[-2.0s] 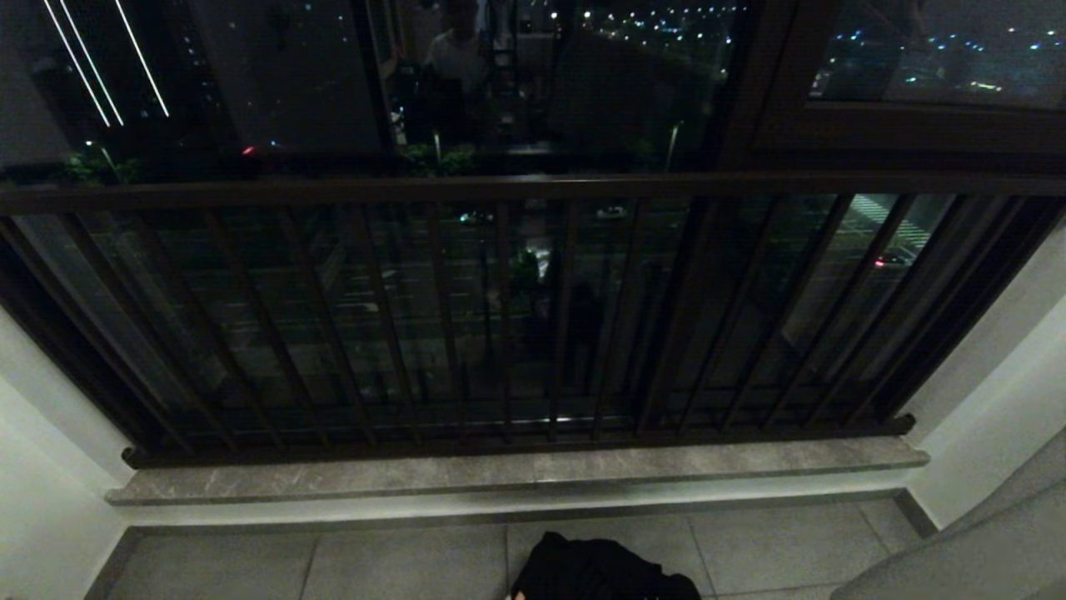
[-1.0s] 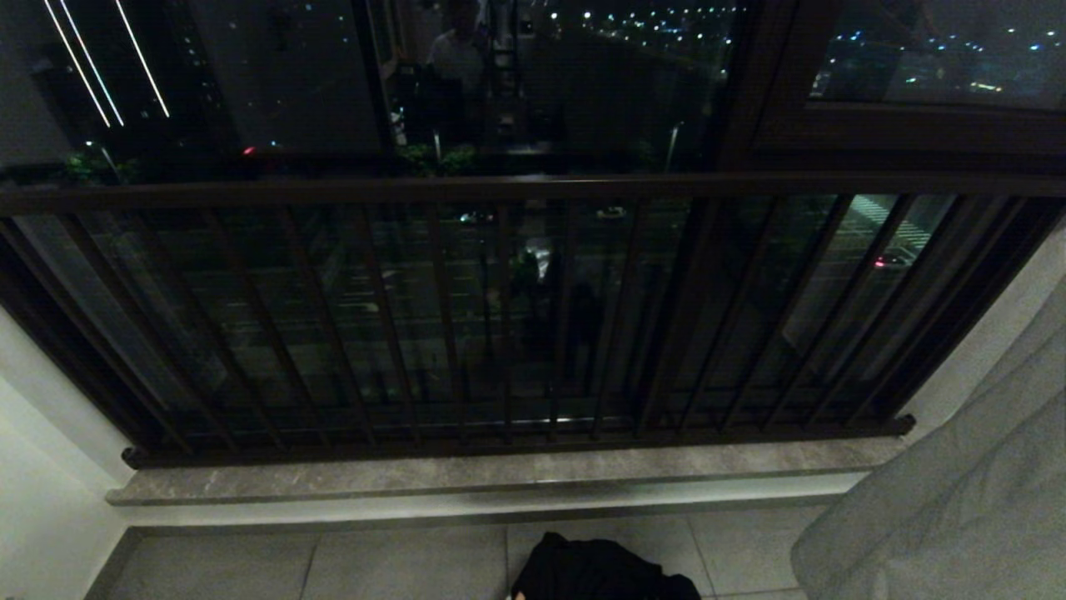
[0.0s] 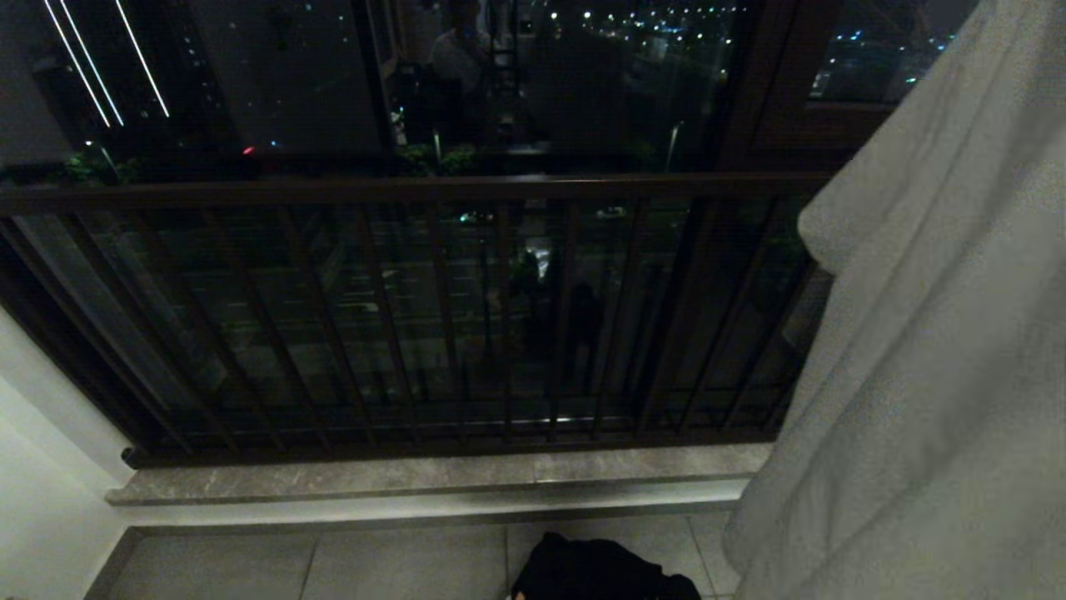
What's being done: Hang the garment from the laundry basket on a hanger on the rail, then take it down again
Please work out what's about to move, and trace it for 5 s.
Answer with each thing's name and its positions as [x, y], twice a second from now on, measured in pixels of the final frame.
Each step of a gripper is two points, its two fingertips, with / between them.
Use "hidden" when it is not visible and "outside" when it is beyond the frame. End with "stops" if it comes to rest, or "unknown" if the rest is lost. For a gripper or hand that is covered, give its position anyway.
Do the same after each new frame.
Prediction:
white T-shirt: [933, 347] [872, 324] [835, 341] [805, 326] [816, 327] [816, 327] [813, 317] [803, 307] [771, 315] [760, 304] [740, 290]
wooden hanger: hidden hidden hidden [933, 133] [933, 137] [945, 140] [940, 119] [921, 98] [884, 111] [864, 107] [845, 90]

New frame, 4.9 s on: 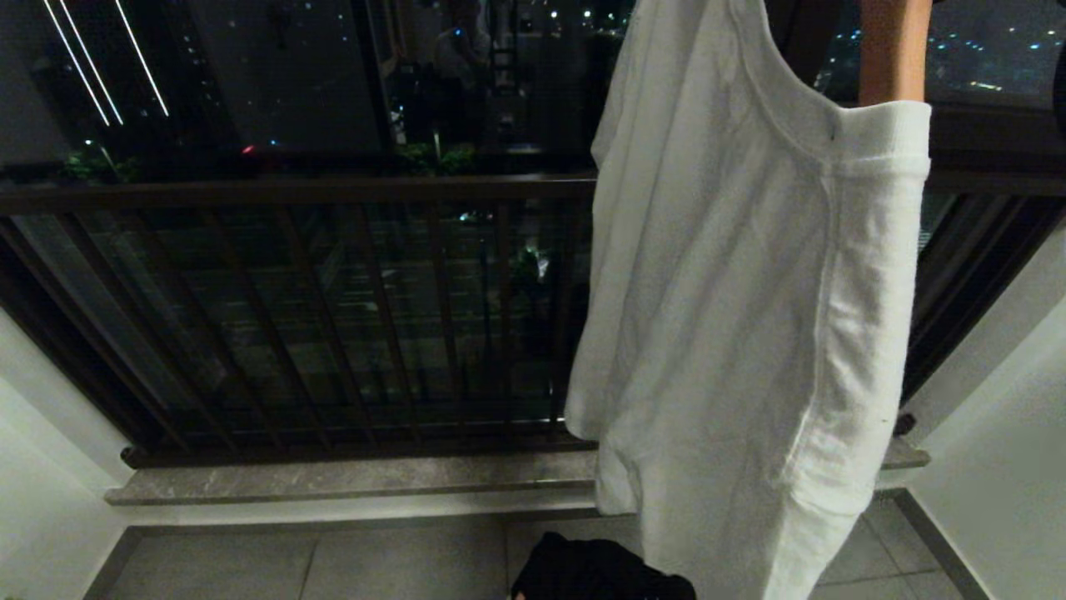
white T-shirt: [743, 290] [719, 291] [716, 300] [732, 314] [775, 334] [823, 352] [845, 368] [855, 384] [848, 393] [829, 377] [812, 363]
wooden hanger: [849, 90] [815, 94] [793, 110] [800, 112] [821, 104] [868, 98] [932, 110] [973, 117] [971, 115] [928, 109] [893, 104]
right gripper: outside outside outside outside outside [780, 31]/[789, 13] [847, 57]/[857, 43] [927, 87]/[956, 63] [996, 112]/[1056, 70] outside outside

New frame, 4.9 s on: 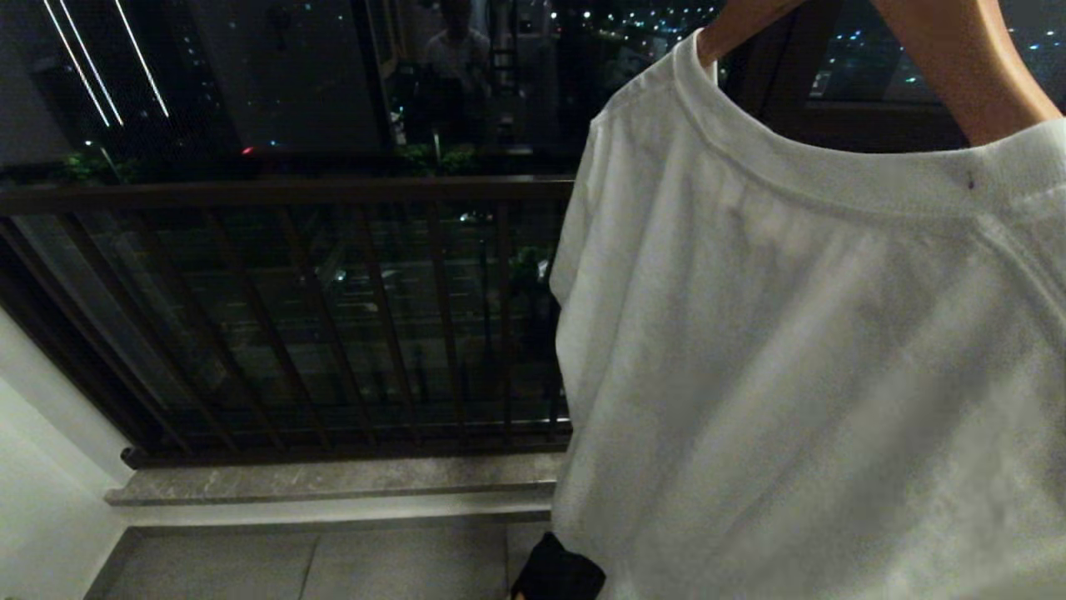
white T-shirt: [813, 363] [809, 363] [804, 371] [790, 379] [780, 375] [787, 360] [802, 367] stops
wooden hanger: [891, 103] [909, 109] [927, 118] [924, 125] [882, 118] [852, 104] [892, 110] [907, 112] [894, 110] [882, 108] [877, 104]

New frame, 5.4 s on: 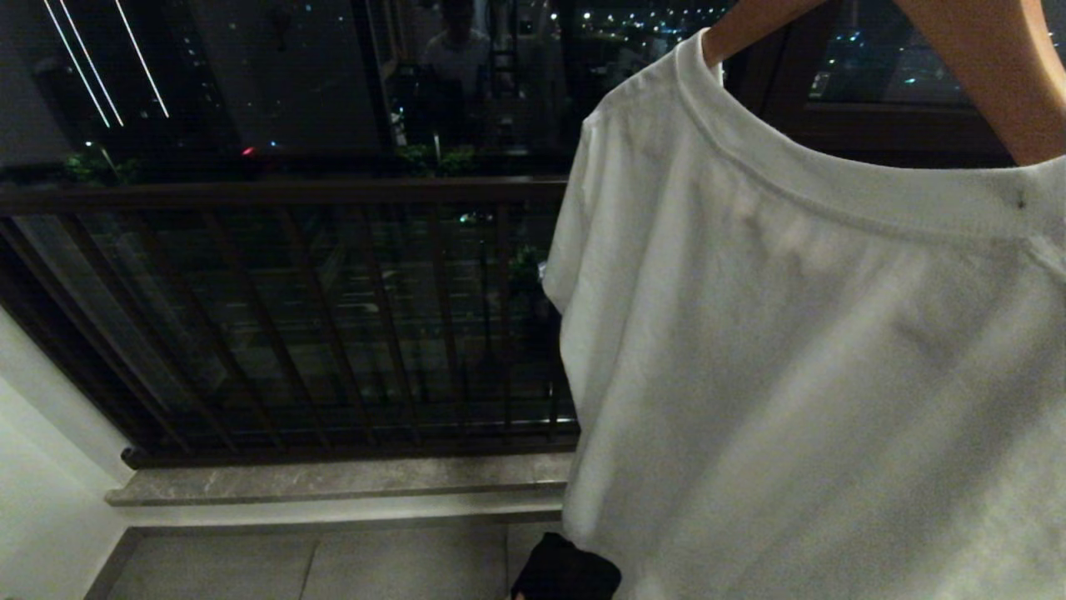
white T-shirt: [810, 360] [820, 355] [829, 345] [823, 306] [832, 294] [841, 284] [850, 275] [852, 275] [855, 275] [852, 275] [839, 280]
wooden hanger: [879, 100] [908, 88] [933, 77] hidden hidden hidden hidden hidden hidden hidden hidden

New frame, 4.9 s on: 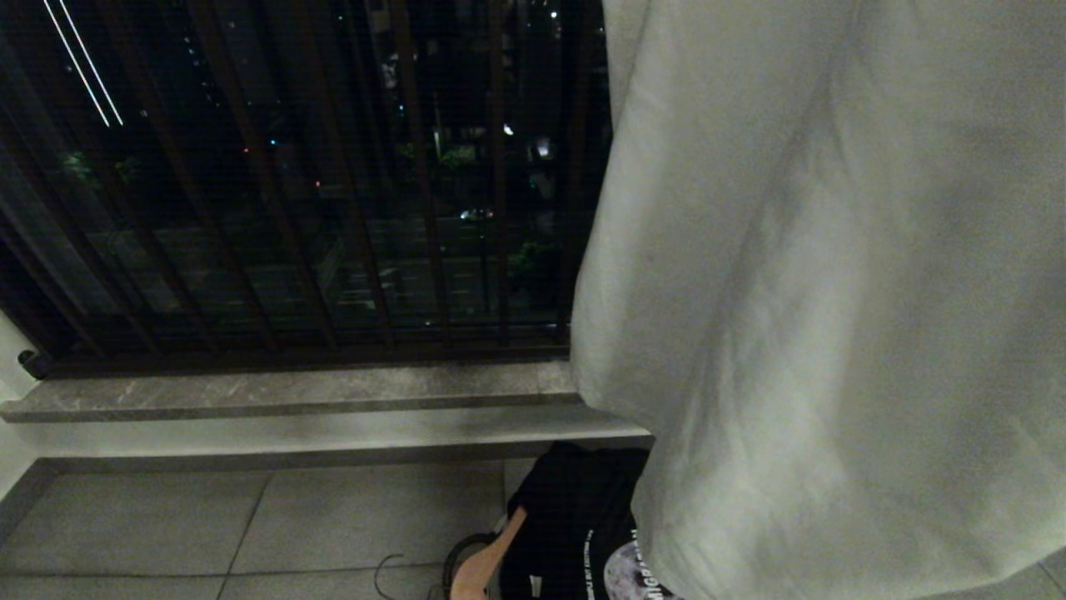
white T-shirt: [836, 280] [858, 277] [879, 277] [879, 287] [881, 296] [889, 302] [908, 313] [929, 389] [928, 438] [907, 386] [894, 332]

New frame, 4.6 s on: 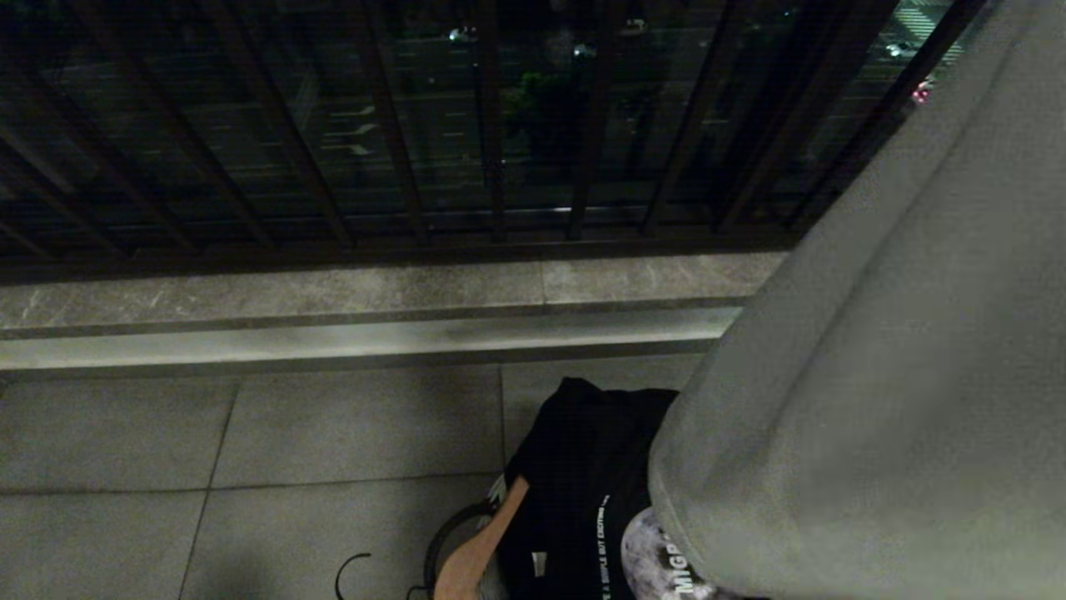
white T-shirt: [903, 370] [892, 323] [900, 312] [927, 403] [924, 421] [903, 371] [896, 336] [899, 322] [921, 358] [935, 432] [916, 410]
left gripper: outside outside outside [248, 595]/[243, 598] [309, 572]/[303, 584] [377, 546]/[371, 574] [431, 559]/[426, 583] [480, 583]/[473, 597] [500, 583]/[493, 597] outside outside

